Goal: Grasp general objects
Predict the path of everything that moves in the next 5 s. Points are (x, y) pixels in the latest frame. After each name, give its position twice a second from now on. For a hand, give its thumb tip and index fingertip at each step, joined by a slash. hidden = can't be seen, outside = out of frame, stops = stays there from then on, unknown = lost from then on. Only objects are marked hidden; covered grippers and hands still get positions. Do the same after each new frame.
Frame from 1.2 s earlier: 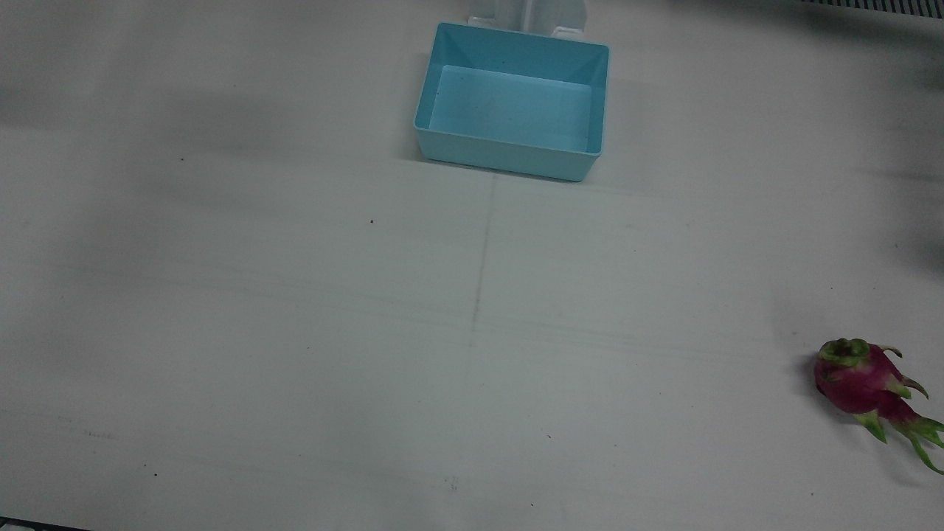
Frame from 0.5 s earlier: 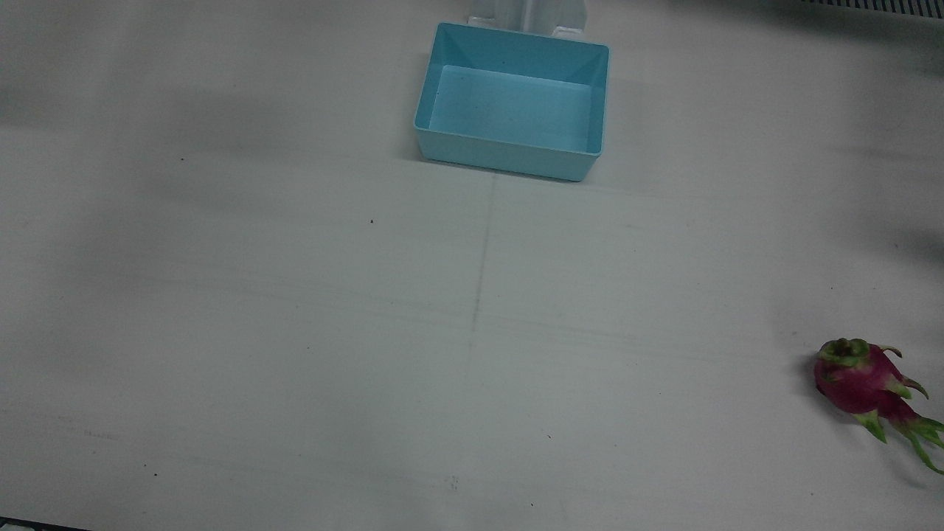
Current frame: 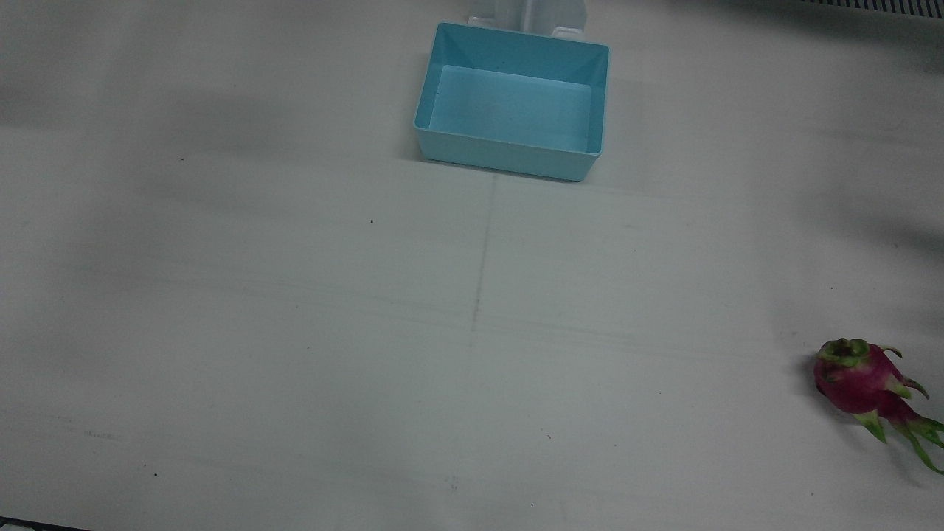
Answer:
pink dragon fruit: (866, 386) (866, 386) (866, 386) (866, 386) (866, 386) (865, 387) (865, 388) (864, 390) (864, 391) (855, 362) (844, 331)
white five-fingered robot hand: outside outside (917, 363)/(875, 385) (898, 362)/(865, 387) (878, 361)/(856, 389) (869, 359)/(840, 387) (860, 356)/(824, 385) (852, 354)/(810, 383) (851, 355)/(814, 376) (840, 326)/(803, 346) (829, 294)/(791, 315)

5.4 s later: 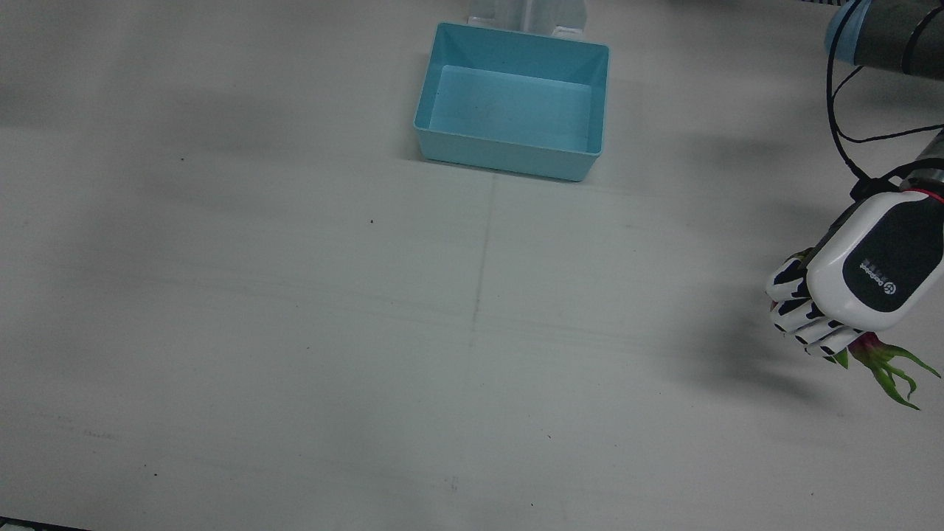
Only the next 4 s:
pink dragon fruit: (835, 304) (742, 210) (649, 116) (556, 22) (536, 35) (523, 58) (509, 79) (495, 87) (484, 94)
white five-fingered robot hand: (819, 265)/(780, 286) (737, 179)/(697, 193) (655, 93)/(614, 100) (573, 7)/(530, 7) (557, 0)/(510, 0) (546, 0)/(495, 0) (539, 2)/(484, 2) (565, 22)/(525, 22) (587, 38)/(558, 38)

